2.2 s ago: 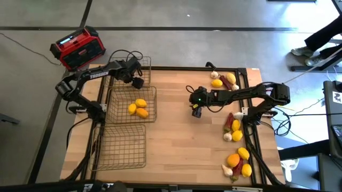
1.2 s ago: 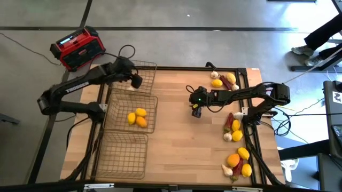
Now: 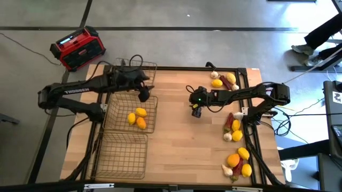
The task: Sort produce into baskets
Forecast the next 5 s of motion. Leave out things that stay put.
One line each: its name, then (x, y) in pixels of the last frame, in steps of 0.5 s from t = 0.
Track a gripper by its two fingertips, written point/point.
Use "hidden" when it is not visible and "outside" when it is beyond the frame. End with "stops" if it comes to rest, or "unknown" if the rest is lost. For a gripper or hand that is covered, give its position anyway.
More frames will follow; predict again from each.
white garlic bulb: (214, 75) (214, 75) (214, 75) (214, 75) hidden hidden hidden hidden (210, 75) (209, 76) (201, 80)
robot's left gripper: (150, 79)/(154, 87) (154, 86)/(157, 95) (168, 97)/(170, 105) (169, 98)/(171, 107) stops
robot's right gripper: (190, 105)/(192, 99) (190, 105)/(192, 99) (189, 105)/(191, 99) (193, 97)/(195, 91) (208, 78)/(213, 74) (212, 75)/(218, 72) (211, 76)/(216, 74) (210, 77)/(215, 74) (207, 79)/(212, 76) (208, 79)/(211, 77) (199, 85)/(201, 82)

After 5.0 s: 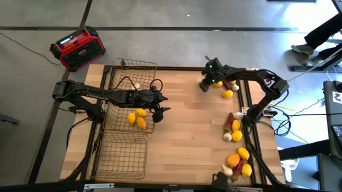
white garlic bulb: (201, 80) (192, 99) (189, 103) (189, 104) (188, 104) (188, 103) (188, 103) (189, 102) (188, 100) (183, 104) (178, 107)
robot's right gripper: (199, 85)/(201, 82) (192, 103)/(192, 99) (191, 107)/(191, 103) (191, 107)/(191, 102) (193, 106)/(193, 98) (185, 100)/(188, 93) (186, 105)/(189, 99) (189, 104)/(191, 100) (188, 102)/(190, 97) (181, 109)/(181, 102) (178, 110)/(177, 104)

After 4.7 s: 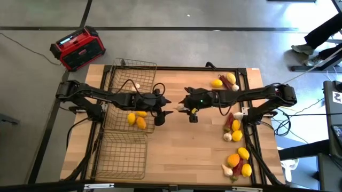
white garlic bulb: (180, 108) (178, 107) (178, 107) (177, 105) (167, 95) (157, 84) (148, 78) (140, 78) (131, 77) hidden hidden
robot's left gripper: (172, 103)/(173, 112) (174, 105)/(175, 112) (174, 108)/(174, 109) (174, 109)/(174, 110) (172, 108)/(172, 109) (160, 90)/(160, 91) (142, 77)/(142, 78) (131, 77)/(132, 78) (129, 80)/(130, 81) (130, 82)/(131, 83) (130, 83)/(131, 84)
robot's right gripper: (179, 111)/(179, 105) (177, 111)/(177, 105) (177, 111)/(177, 104) (178, 112)/(178, 103) (190, 111)/(190, 101) (192, 112)/(193, 103) stops

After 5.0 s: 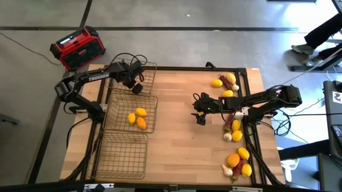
robot's left gripper: (130, 83)/(131, 84) (129, 83)/(132, 85) (129, 81)/(132, 85) (136, 84)/(138, 88) (140, 95)/(141, 100) (136, 107)/(136, 111) (131, 99)/(132, 104) (129, 95)/(131, 99) (133, 94)/(135, 99) (151, 97)/(152, 101) (161, 102)/(162, 107)
robot's right gripper: (191, 113)/(193, 105) (191, 113)/(193, 105) (191, 113)/(193, 105) (191, 113)/(193, 105) (191, 113)/(193, 105) (191, 113)/(193, 105) (191, 113)/(193, 104) (191, 113)/(193, 104) (191, 113)/(193, 104) (191, 113)/(193, 104) (194, 103)/(198, 95)

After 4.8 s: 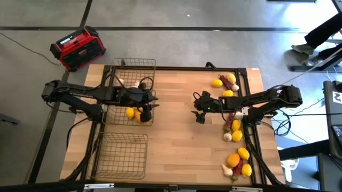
yellow lemon: (216, 83) hidden (216, 83) (216, 83) (215, 84) (212, 87) (210, 88) (209, 89) (208, 90) (200, 94) (191, 99)
robot's left gripper: (158, 100)/(159, 105) (165, 104)/(166, 109) (166, 106)/(167, 111) (166, 106)/(167, 111) (166, 106)/(167, 111) (166, 106)/(167, 111) (166, 106)/(167, 111) (166, 106)/(167, 111) (167, 106)/(167, 111) (167, 104)/(168, 110) (170, 104)/(171, 112)
robot's right gripper: (191, 110)/(194, 102) (204, 92)/(209, 85) (214, 85)/(220, 80) (215, 85)/(221, 80) (211, 89)/(216, 85) (208, 91)/(214, 86) (208, 92)/(213, 86) (209, 94)/(214, 88) (209, 94)/(211, 90) (197, 100)/(199, 95) (187, 106)/(188, 100)

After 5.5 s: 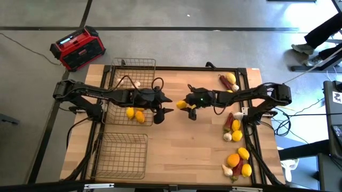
yellow lemon: (182, 105) (178, 106) (176, 106) (176, 106) (176, 106) (176, 107) (166, 101) (143, 98) hidden hidden hidden
robot's left gripper: (172, 102)/(173, 110) (173, 101)/(174, 109) (175, 103)/(176, 111) (176, 104)/(176, 111) (175, 103)/(176, 112) (175, 104)/(176, 110) (167, 98)/(168, 105) (142, 96)/(144, 102) (129, 99)/(133, 104) (124, 101)/(129, 105) (128, 102)/(133, 105)
robot's right gripper: (180, 108)/(181, 102) (176, 110)/(176, 104) (174, 110)/(174, 104) (174, 110)/(174, 104) (173, 111)/(174, 103) (174, 110)/(174, 103) (174, 112)/(174, 103) stops

